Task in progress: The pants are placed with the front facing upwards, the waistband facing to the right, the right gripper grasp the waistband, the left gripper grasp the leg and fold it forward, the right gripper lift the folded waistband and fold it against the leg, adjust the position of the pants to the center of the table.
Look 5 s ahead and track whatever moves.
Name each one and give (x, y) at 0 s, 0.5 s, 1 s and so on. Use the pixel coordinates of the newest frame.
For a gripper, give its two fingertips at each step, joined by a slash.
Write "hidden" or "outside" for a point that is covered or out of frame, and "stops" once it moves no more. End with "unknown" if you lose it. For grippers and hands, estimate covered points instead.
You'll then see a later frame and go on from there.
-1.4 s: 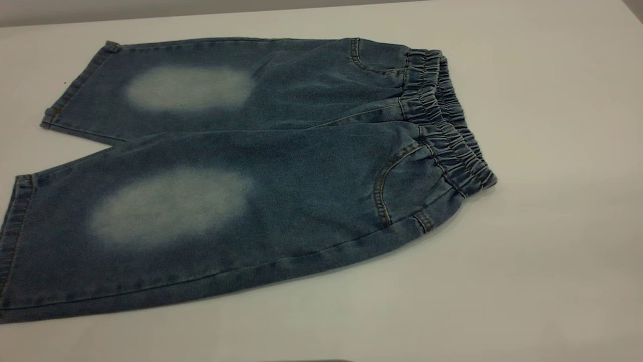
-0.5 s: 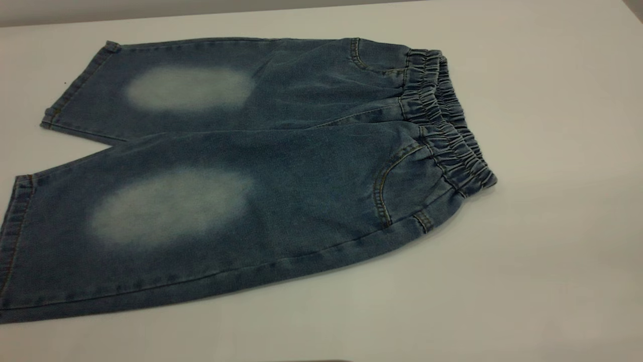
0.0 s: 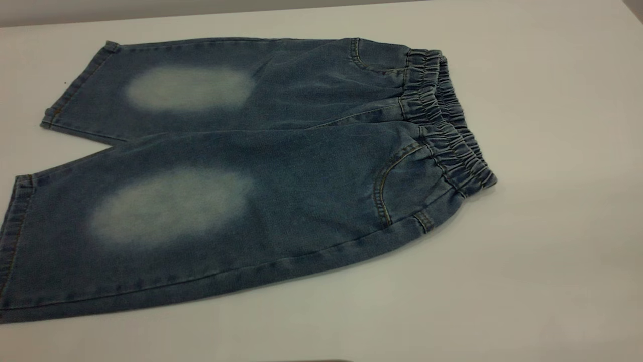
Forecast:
robot's left gripper: outside outside outside outside (17, 118)/(58, 128) (65, 149)/(104, 158) (71, 137)/(110, 145) (71, 136)/(110, 144) (75, 158)/(112, 167) (58, 257)/(82, 278) (8, 260)/(30, 283)
robot's right gripper: outside outside outside outside (511, 117)/(553, 141) (467, 160)/(504, 186) (447, 170)/(479, 196) (440, 167)/(466, 189) (454, 179)/(456, 181) (447, 170)/(449, 171) (447, 169)/(448, 170)

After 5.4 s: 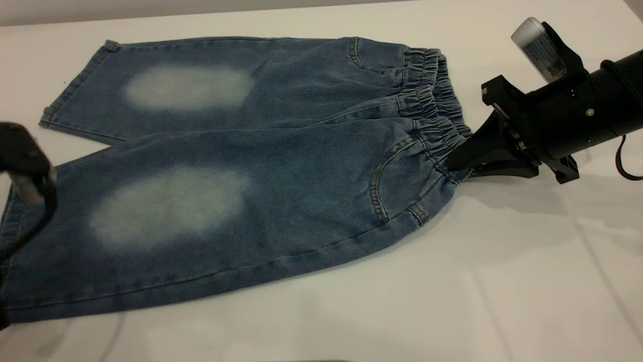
blue denim pants: (231, 166) (231, 166) (234, 161) (236, 156) (244, 143) (258, 121) (273, 111) (285, 107) (288, 104) stops
robot's left gripper: outside (1, 288)/(10, 328) (20, 300)/(29, 339) (27, 314)/(29, 321) (15, 252)/(17, 255) outside (53, 57)/(56, 59) (128, 49)/(131, 51) (159, 31)/(173, 38) (132, 17)/(161, 25) (119, 34)/(150, 43)
robot's right gripper: (447, 169)/(449, 171) (447, 169)/(449, 171) (446, 169)/(449, 171) (441, 166)/(444, 169) (472, 116)/(474, 120) (484, 115)/(487, 120) (482, 84)/(484, 90) (467, 71)/(468, 77) (460, 57)/(464, 78) (434, 36)/(444, 82) (461, 127)/(487, 160)

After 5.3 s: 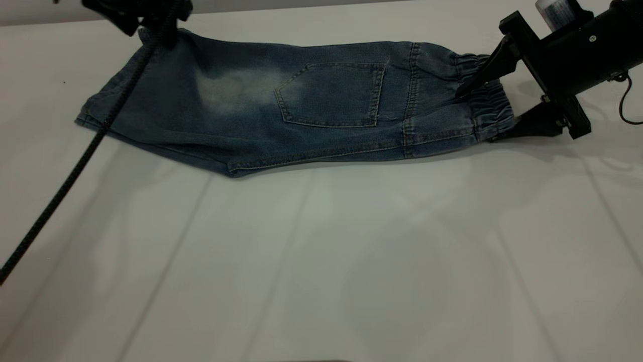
blue denim pants: (287, 102) (279, 99) (283, 97) (299, 103) (291, 99) (277, 95) (272, 100) (267, 101) (259, 100) (245, 106) (234, 108)
robot's left gripper: (147, 33)/(177, 44) (216, 64)/(243, 77) (314, 110)/(339, 126) (359, 116)/(386, 131) (259, 66)/(284, 83) (266, 110)/(291, 126) (217, 12)/(244, 32) outside outside outside outside
robot's right gripper: (456, 105)/(479, 136) (460, 101)/(462, 104) outside/(450, 3) outside outside outside outside outside (202, 26)/(207, 26) (156, 42)/(193, 45) (138, 58)/(181, 57)

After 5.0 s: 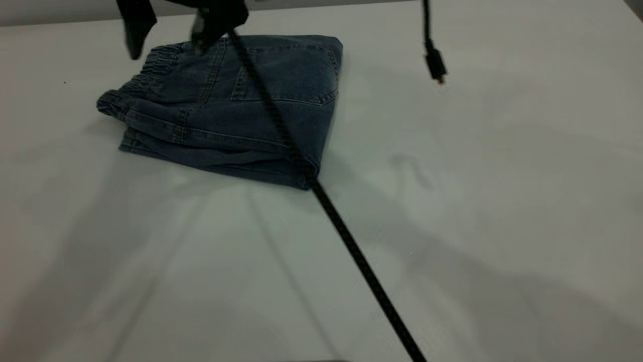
blue denim pants: (233, 109) (233, 109) (233, 109) (252, 112) (275, 115) (291, 117) stops
robot's right gripper: (145, 58)/(188, 56) (180, 59)/(219, 72) (233, 117)/(259, 134) (279, 152)/(310, 155) (313, 144)/(344, 134) (219, 4)/outside outside outside outside outside outside

